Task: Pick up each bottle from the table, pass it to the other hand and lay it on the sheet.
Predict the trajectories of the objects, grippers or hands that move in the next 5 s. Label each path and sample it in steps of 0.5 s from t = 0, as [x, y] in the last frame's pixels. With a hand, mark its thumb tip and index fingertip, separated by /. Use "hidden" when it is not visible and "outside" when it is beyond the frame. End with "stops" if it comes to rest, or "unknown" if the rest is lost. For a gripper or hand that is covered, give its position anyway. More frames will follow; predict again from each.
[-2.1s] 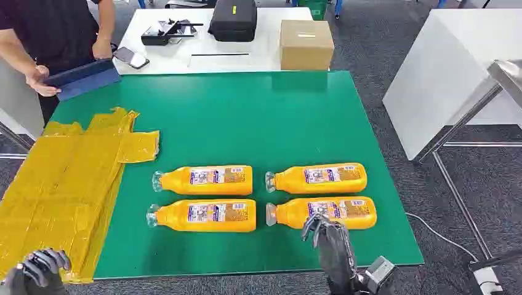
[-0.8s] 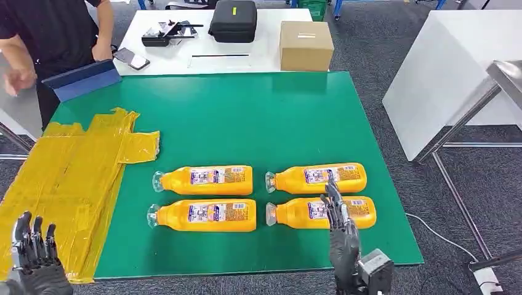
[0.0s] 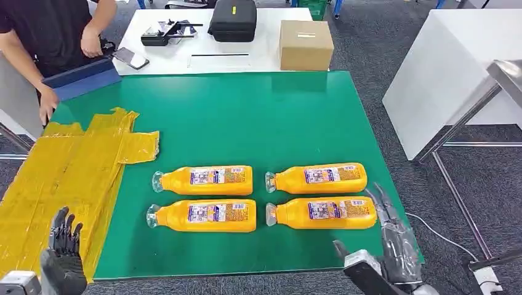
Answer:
orange detergent bottle: [323, 213] [323, 213] [323, 213] [323, 213] [323, 213] [324, 212] [330, 208] [335, 204] [318, 188] [267, 153] [215, 119]
left robot hand: [47, 254]/[65, 209] [46, 255]/[66, 210] [47, 254]/[68, 210] [51, 250]/[73, 206] [49, 257]/[73, 212] [54, 255]/[79, 212] [47, 261]/[73, 216] [41, 266]/[68, 220] [50, 258]/[73, 211] [82, 229]/[96, 182] [114, 200]/[118, 153]
right robot hand: [336, 243]/[366, 192] [356, 249]/[379, 194] [355, 247]/[375, 195] [340, 238]/[350, 193] [332, 234]/[336, 192] [337, 233]/[338, 195] [345, 231]/[345, 190] [354, 229]/[352, 186] [341, 214]/[340, 169] [296, 182]/[297, 135] [251, 149]/[255, 101]
human hand on the left: [56, 103]/[51, 117] [62, 96]/[54, 107] [90, 63]/[91, 73] [119, 50]/[125, 64] [124, 51]/[128, 66] [126, 51]/[129, 66] [125, 50]/[126, 62] [123, 48]/[123, 58] [122, 47]/[120, 55] stops
human hand on the right: [99, 49]/[97, 56] [95, 57]/[91, 65] [89, 62]/[94, 67] [89, 61]/[95, 66] stops

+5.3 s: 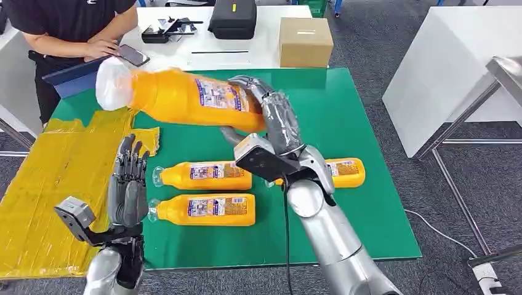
orange detergent bottle: [184, 98] [178, 113] [168, 143] [159, 158] [150, 164] [143, 173] [141, 170] [141, 170] [142, 172] [144, 171] [145, 165]
left robot hand: [133, 183]/[131, 135] [176, 194]/[156, 139] [177, 186]/[151, 135] [173, 184]/[149, 134] [166, 188]/[148, 136] [160, 188]/[151, 136] [156, 184]/[150, 133] [156, 183]/[150, 140] [156, 183]/[151, 150] [157, 181]/[152, 151] [158, 175]/[151, 144]
right robot hand: [224, 130]/[230, 81] [217, 141]/[219, 95] [207, 165]/[206, 123] [198, 180]/[195, 140] [189, 189]/[186, 149] [182, 196]/[178, 156] [180, 193]/[174, 153] [180, 194]/[175, 154] [181, 195]/[176, 157] [183, 197]/[181, 157] [186, 203]/[193, 152]

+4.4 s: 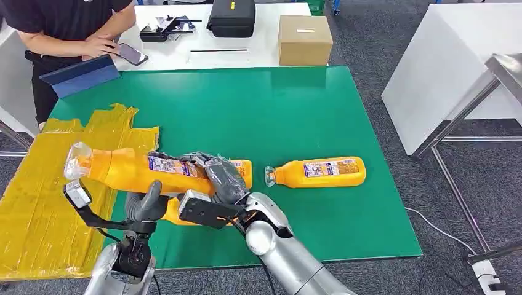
orange detergent bottle: [144, 172] [145, 166] [143, 166] [134, 175] [112, 173] [83, 162] [54, 151] [86, 165] [104, 169] [108, 167] [108, 166]
left robot hand: [157, 183]/[152, 152] [158, 176]/[151, 145] [156, 177]/[149, 145] [148, 185]/[139, 153] [124, 183]/[113, 152] [91, 172]/[81, 142] [59, 161]/[48, 131] [93, 174]/[92, 145] [113, 174]/[113, 140] [106, 162]/[99, 125] [77, 154]/[63, 119]
right robot hand: [182, 196]/[179, 158] [185, 201]/[191, 153] [194, 205]/[197, 151] [238, 199]/[242, 131] [269, 193]/[275, 118] [275, 191]/[282, 120] [281, 189]/[288, 122] [278, 186]/[285, 122] [276, 184]/[284, 124] [276, 185]/[287, 131] [267, 205]/[279, 151]
human hand on the left: [117, 46]/[119, 54] [116, 46]/[118, 53] [116, 46]/[118, 53] [121, 44]/[122, 52] [119, 35]/[120, 44] [112, 23]/[115, 31] [104, 10]/[109, 18] [120, 34]/[124, 42] [125, 44]/[128, 51] [123, 44]/[124, 51] [122, 44]/[123, 52]

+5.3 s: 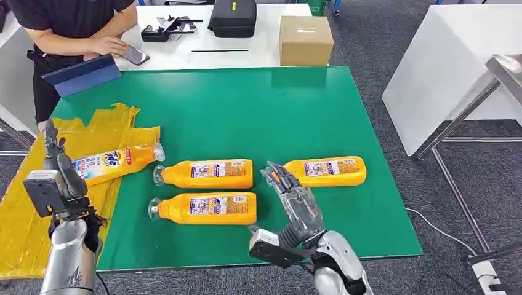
left robot hand: [64, 156]/[50, 121] [65, 165]/[53, 128] [67, 166]/[57, 129] [70, 164]/[62, 127] [71, 162]/[65, 125] [71, 160]/[65, 124] [69, 158]/[64, 123] [70, 156]/[65, 121] [69, 150]/[63, 116] [68, 151]/[63, 117] [67, 157]/[61, 123]
right robot hand: [254, 228]/[262, 171] [240, 244]/[235, 191] [239, 239]/[231, 189] [240, 232]/[230, 185] [238, 236]/[225, 193] [236, 232]/[224, 194] stops
human hand on the left: [123, 44]/[125, 52] [124, 44]/[127, 52] [125, 44]/[128, 52] [128, 45]/[133, 52] [129, 46]/[134, 53] [128, 46]/[135, 53] [128, 46]/[135, 53] stops
human hand on the right: [85, 58]/[94, 60] [85, 58]/[94, 60] [85, 58]/[94, 60] [86, 58]/[101, 60] [86, 59]/[116, 60] [86, 59]/[119, 60] stops

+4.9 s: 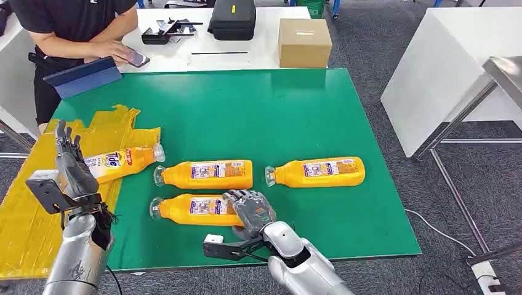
orange detergent bottle: [206, 209] [206, 205] [207, 196] [209, 189] [209, 183] [207, 173] [202, 160] [197, 149] [194, 151] [191, 155] [188, 159]
left robot hand: [68, 156]/[62, 121] [66, 162]/[60, 128] [69, 161]/[63, 127] [72, 160]/[69, 127] [77, 163]/[80, 134] [84, 169]/[92, 145] [97, 170]/[115, 147] [115, 172]/[136, 147] [153, 177]/[150, 147] [178, 180]/[160, 146] [182, 179]/[162, 143]
right robot hand: [234, 230]/[223, 195] [235, 226]/[226, 190] [236, 219]/[227, 183] [237, 214]/[230, 177] [237, 209]/[230, 171] [236, 200]/[229, 162] [233, 188]/[226, 149] [229, 179]/[223, 139] [226, 180]/[219, 140] [222, 184]/[216, 144] [221, 189]/[216, 148]
human hand on the left: [127, 49]/[135, 57] [125, 48]/[133, 57] [127, 46]/[134, 54] [126, 47]/[132, 55] [125, 48]/[132, 55] [123, 48]/[130, 55] [119, 48]/[126, 55] stops

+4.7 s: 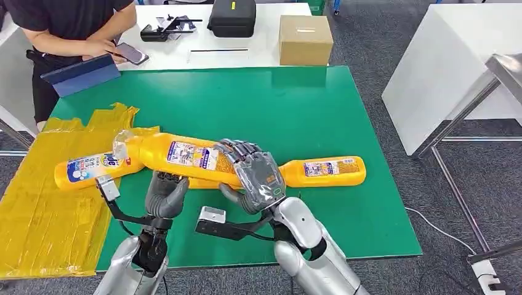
orange detergent bottle: [189, 157] [188, 160] [175, 159] [158, 156] [159, 156] [161, 155] [164, 155] [170, 155] [167, 156] [123, 158] [69, 160]
left robot hand: [185, 180]/[164, 145] [180, 178]/[161, 142] [173, 171]/[157, 136] [166, 164]/[153, 129] [169, 160]/[157, 130] [170, 158]/[159, 129] [173, 156]/[162, 130] [178, 155]/[170, 130] [174, 158]/[165, 129] [142, 160]/[115, 139] [103, 161]/[53, 151]
right robot hand: [221, 187]/[214, 146] [220, 190]/[217, 149] [210, 192]/[206, 151] [198, 193]/[193, 152] [200, 192]/[195, 151] [201, 192]/[195, 150] [203, 191]/[198, 148] [208, 199]/[202, 146] [198, 194]/[210, 138] [232, 195]/[250, 138] [277, 198]/[298, 140]
human hand on the right: [85, 59]/[126, 61] [85, 59]/[126, 61] [84, 59]/[125, 61] [84, 59]/[125, 60] [84, 59]/[125, 61] [84, 58]/[118, 60] [83, 57]/[102, 60] stops

